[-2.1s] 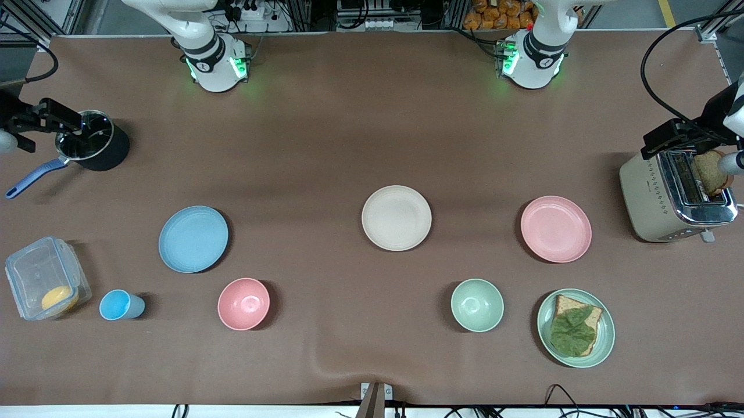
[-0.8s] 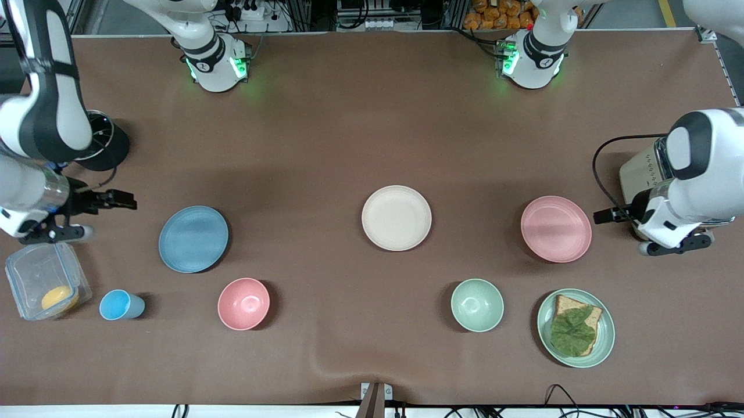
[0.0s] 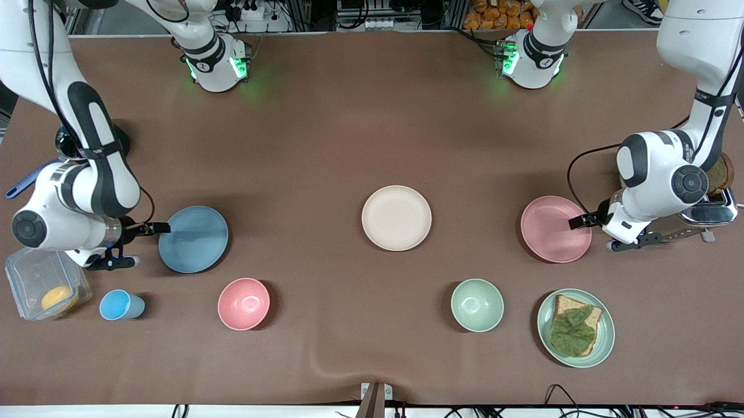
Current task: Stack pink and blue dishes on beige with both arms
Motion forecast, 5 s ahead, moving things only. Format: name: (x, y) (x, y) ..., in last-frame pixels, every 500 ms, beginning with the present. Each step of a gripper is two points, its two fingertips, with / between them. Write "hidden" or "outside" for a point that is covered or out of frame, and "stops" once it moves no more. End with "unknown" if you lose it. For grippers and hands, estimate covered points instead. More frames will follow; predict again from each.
blue plate: (193, 239) (193, 239) (193, 238) (192, 237) (192, 235) (194, 228) (196, 226) (198, 226) (211, 222) (225, 216) (240, 211)
pink plate: (556, 229) (556, 229) (552, 230) (549, 230) (546, 233) (544, 239) (536, 241) (525, 241) (509, 238) (494, 234) (478, 229)
robot's left gripper: (573, 227)/(602, 221) (569, 229)/(598, 223) (568, 230)/(594, 224) (569, 231)/(587, 227) (577, 231)/(579, 231) (580, 233)/(581, 233) (567, 234)/(569, 234) (560, 236)/(561, 236) (552, 235)/(554, 235) (553, 226)/(555, 226) (515, 218)/(516, 218)
robot's right gripper: (139, 232)/(168, 229) (151, 234)/(178, 231) (165, 234)/(171, 233) (165, 238)/(168, 237) (149, 238)/(151, 237) (150, 233)/(152, 232) (154, 233)/(156, 232) (158, 233)/(160, 232) (169, 229)/(170, 228) (193, 223)/(194, 222) (204, 217)/(206, 217)

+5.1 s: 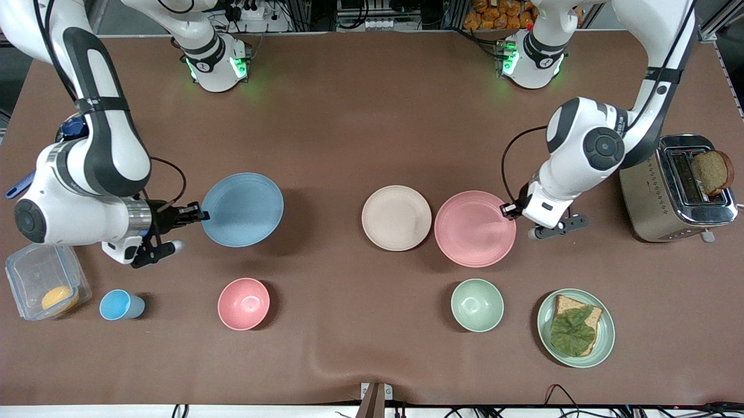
blue plate: (242, 210) (268, 205) (272, 204) (274, 204) (277, 203) (284, 201) (302, 201) (320, 206) (321, 206) (322, 207) (357, 215)
pink plate: (475, 229) (442, 219) (411, 211) (401, 208) (397, 207) (394, 207) (396, 209) (398, 214) (397, 217) stops
robot's left gripper: (509, 217)/(511, 216) (475, 206)/(476, 205) (445, 202)/(447, 201) (428, 191)/(430, 191) (425, 193)/(426, 193) (425, 194)/(426, 193) (425, 195)/(427, 194) (427, 200)/(428, 200) (422, 205)/(426, 203) (424, 218)/(446, 205) (498, 208)/(529, 190)
robot's right gripper: (207, 216)/(209, 215) (234, 208)/(236, 208) (235, 207)/(237, 206) (235, 206)/(237, 206) (236, 206)/(237, 206) (243, 204)/(245, 203) (268, 200)/(270, 199) (284, 201)/(285, 201) (283, 202)/(285, 202) (284, 202)/(285, 202) (329, 202)/(331, 202)

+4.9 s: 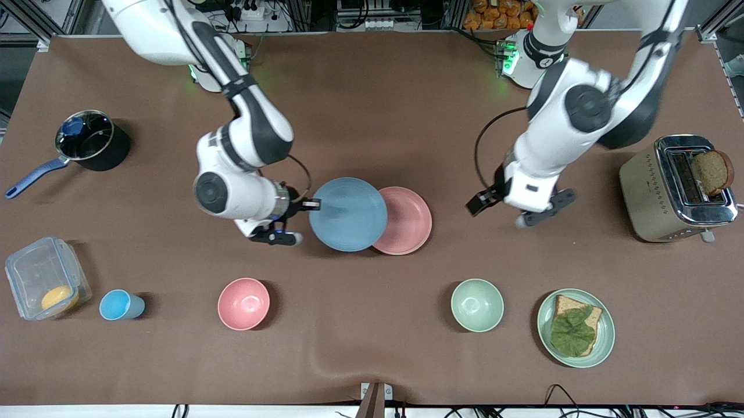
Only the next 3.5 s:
blue plate: (348, 215) (380, 215) (396, 219) stops
robot's left gripper: (472, 213)/(501, 197) (547, 201)/(582, 184) (641, 178)/(685, 167) (616, 167)/(663, 162) (679, 168)/(722, 158) (682, 162)/(728, 152) (660, 151)/(709, 143) (652, 143)/(701, 136)
robot's right gripper: (312, 205)/(313, 205) (350, 202)/(351, 202) (356, 204)/(367, 208) (292, 214)/(323, 221) (183, 224)/(217, 220) (88, 193)/(131, 186) (66, 168)/(112, 159) (56, 163)/(103, 156)

